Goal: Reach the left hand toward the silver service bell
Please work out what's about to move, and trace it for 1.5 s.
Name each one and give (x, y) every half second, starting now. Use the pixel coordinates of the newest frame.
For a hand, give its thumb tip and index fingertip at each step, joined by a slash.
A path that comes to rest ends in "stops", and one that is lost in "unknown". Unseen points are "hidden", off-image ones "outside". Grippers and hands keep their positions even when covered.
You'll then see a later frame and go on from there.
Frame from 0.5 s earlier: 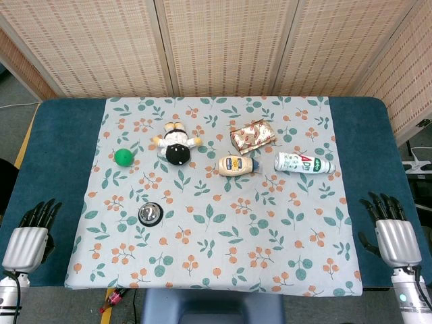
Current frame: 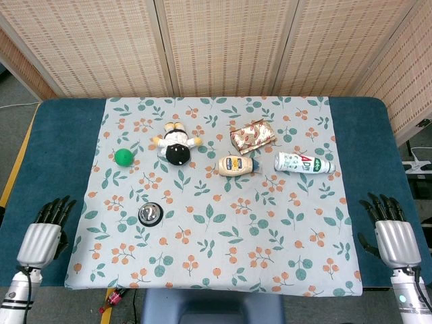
left robot hand: (61, 231)/(76, 200) (127, 215)/(142, 189) (143, 219)/(158, 195) (127, 215)/(142, 190)

